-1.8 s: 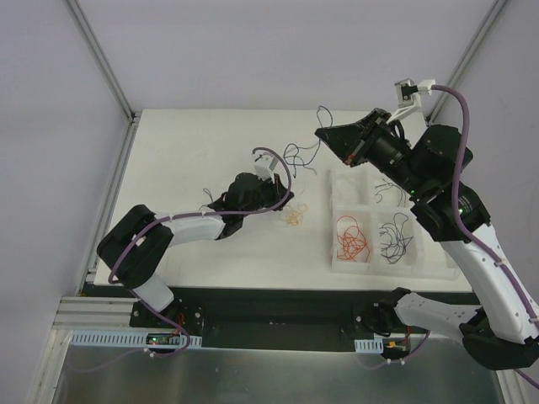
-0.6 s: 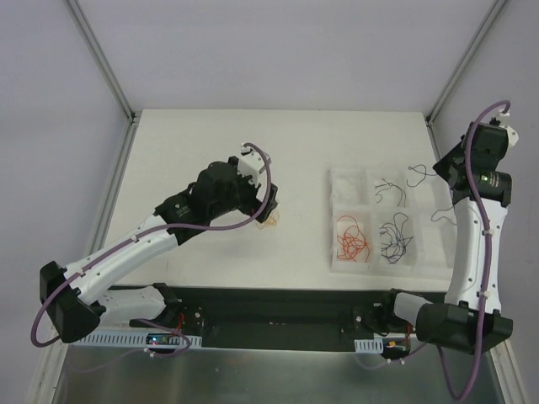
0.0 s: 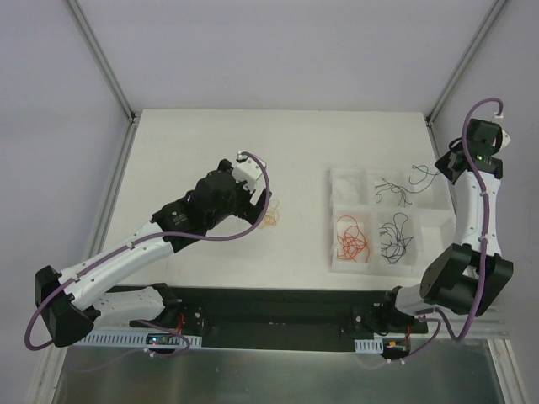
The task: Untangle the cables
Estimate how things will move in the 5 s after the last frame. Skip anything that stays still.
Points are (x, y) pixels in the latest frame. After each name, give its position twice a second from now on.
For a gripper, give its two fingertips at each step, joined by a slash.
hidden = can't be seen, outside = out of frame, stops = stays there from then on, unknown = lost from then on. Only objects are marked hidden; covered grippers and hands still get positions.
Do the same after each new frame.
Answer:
blue cable: (419, 182) (421, 186) (442, 171) (432, 189) (433, 197) stops
yellow cable: (269, 215) (269, 215) (269, 215) (269, 216) (269, 218) (270, 219) (270, 220) (270, 221) (270, 220) (266, 193) (274, 179)
white cable: (269, 214) (269, 214) (269, 214) (269, 214) (269, 214) (268, 213) (267, 212) (267, 211) (267, 211) (244, 188) (238, 180)
robot's left gripper: (237, 182)/(263, 202) (235, 182)/(261, 202) (234, 182)/(260, 202) (234, 182)/(260, 202) (239, 187)/(265, 207) (235, 195)/(256, 200) (244, 227)/(260, 226) (253, 230)/(260, 230) (256, 231)/(262, 231) (239, 205)/(240, 205) (168, 157)/(169, 157)
robot's right gripper: (445, 169)/(445, 169) (444, 179)/(444, 179) (465, 150)/(465, 150) (448, 181)/(448, 181) (435, 189)/(444, 197) (328, 181)/(348, 184) (280, 209)/(292, 209) (276, 215)/(285, 216) (279, 215)/(281, 215) (308, 200)/(308, 200) (322, 191)/(322, 191)

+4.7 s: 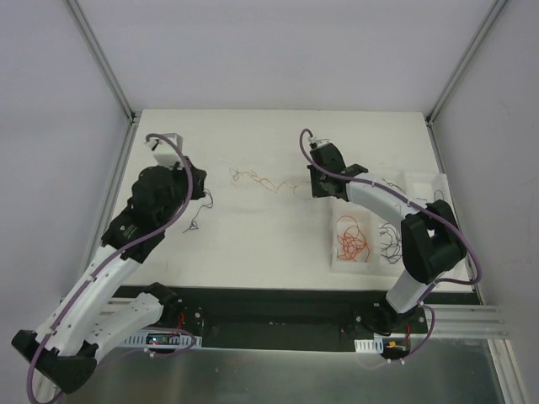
yellow cable: (264, 180) (283, 179) (302, 178) (328, 175) (382, 203) (436, 231) (436, 241) (434, 250) (433, 255) stops
white cable: (233, 178) (241, 182) (250, 187) (255, 193) (265, 203) (274, 212) (274, 213) (273, 213) (279, 218) (282, 232) (277, 245)
robot's left gripper: (203, 171)/(204, 171) (141, 154)/(143, 154) (171, 155)/(172, 155) (238, 185)/(239, 185) (250, 191)/(251, 192) (255, 203)/(256, 203) (245, 199)/(246, 200) (243, 199)/(244, 200) (267, 223)/(268, 223) (261, 221)/(284, 222) (223, 186)/(250, 189)
robot's right gripper: (317, 191)/(317, 191) (327, 189)/(327, 189) (324, 182)/(324, 182) (351, 171)/(351, 171) (401, 194)/(401, 194) (464, 231)/(464, 231) (452, 242)/(454, 244) (420, 215)/(440, 228) (329, 218)/(353, 215) (302, 225)/(323, 223) (274, 234)/(294, 226)

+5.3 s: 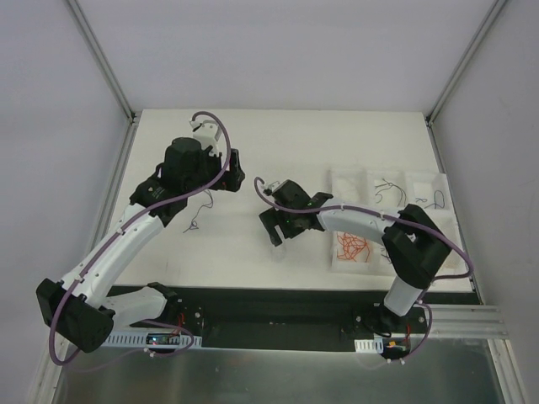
white cable: (277, 246) (278, 248) (299, 242) (329, 169) (347, 182) (349, 188) stops
robot's right gripper: (274, 241)/(294, 229) (281, 236)/(295, 228) (297, 226)/(297, 226) (346, 170)/(346, 170) (351, 187)/(351, 187) (354, 192)/(354, 192) (355, 196)/(355, 196) (350, 196)/(351, 195) (349, 179)/(363, 179) (338, 199)/(349, 198) (345, 193)/(345, 193)

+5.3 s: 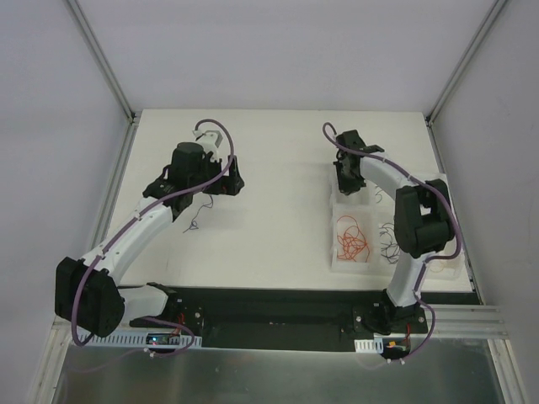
dark purple cable: (200, 213) (200, 213) (200, 213) (234, 215) (235, 214) (235, 213) (236, 212) (236, 211) (242, 209) (249, 207) (263, 200)
robot's left gripper: (217, 179)/(243, 183) (192, 186)/(220, 180) (195, 211)/(214, 200) (246, 199)/(247, 199) (235, 192)/(242, 186) (224, 222)/(232, 215) (226, 229)/(233, 224) (229, 224)/(232, 222) (231, 225)/(234, 224) (233, 227)/(233, 226) (226, 238)/(227, 238)
robot's right gripper: (346, 193)/(347, 193) (345, 180)/(368, 178) (346, 185)/(369, 183) (326, 197)/(347, 195) (270, 209)/(285, 211) (248, 197)/(256, 199) (240, 205)/(246, 207) (234, 209)/(240, 212) (233, 212)/(238, 214) (235, 213)/(235, 213) (282, 181)/(282, 181)

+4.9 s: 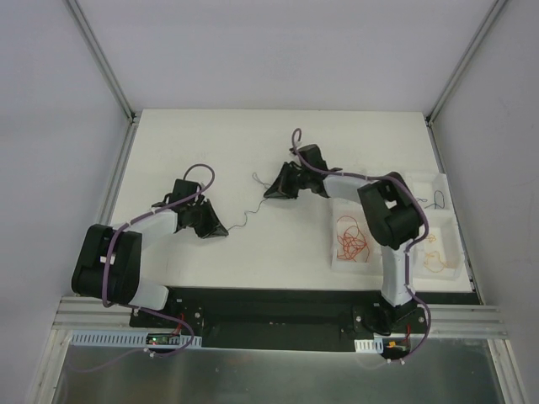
dark purple cable: (254, 205) (267, 210) (274, 224) (272, 226) (261, 222) (255, 220) (261, 216) (271, 211) (302, 207) (356, 209) (387, 220)
robot's left gripper: (227, 232)/(228, 232) (233, 237)/(235, 235) (247, 200)/(255, 197) (257, 206)/(263, 203) (254, 214)/(260, 210) (258, 195)/(261, 192) (258, 190)/(259, 190) (256, 190)/(257, 190) (235, 198)/(236, 198) (282, 221)/(283, 221) (288, 197)/(289, 198)
robot's right gripper: (265, 195)/(265, 195) (291, 182)/(291, 182) (280, 211)/(280, 211) (274, 213)/(274, 213) (264, 206)/(264, 206) (258, 205)/(258, 205) (259, 207)/(259, 207) (262, 211)/(262, 211) (309, 197)/(309, 197) (360, 182)/(360, 182) (414, 196)/(414, 196)

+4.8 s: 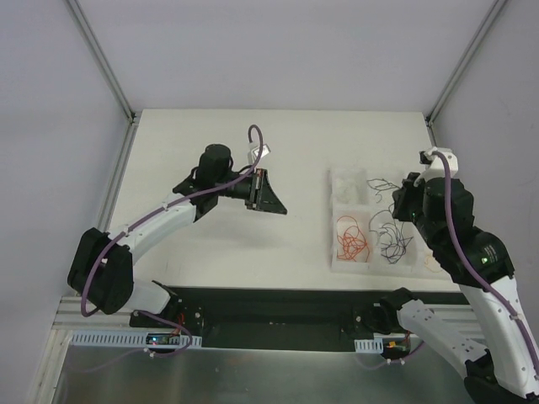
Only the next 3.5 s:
dark purple cable: (383, 215) (392, 226) (391, 232) (391, 234) (392, 235) stops
robot's left gripper: (286, 210)/(287, 210) (278, 200)/(280, 200) (277, 202)/(279, 202) (276, 201)/(278, 201) (275, 201)/(277, 200) (273, 201)/(277, 199) (265, 200)/(274, 200) (244, 176)/(261, 187)
robot's right gripper: (396, 192)/(396, 192) (412, 211)/(412, 211) (406, 234)/(406, 234) (408, 246)/(408, 246) (401, 230)/(401, 230) (391, 221)/(401, 226) (392, 208)/(419, 221) (380, 204)/(409, 209)

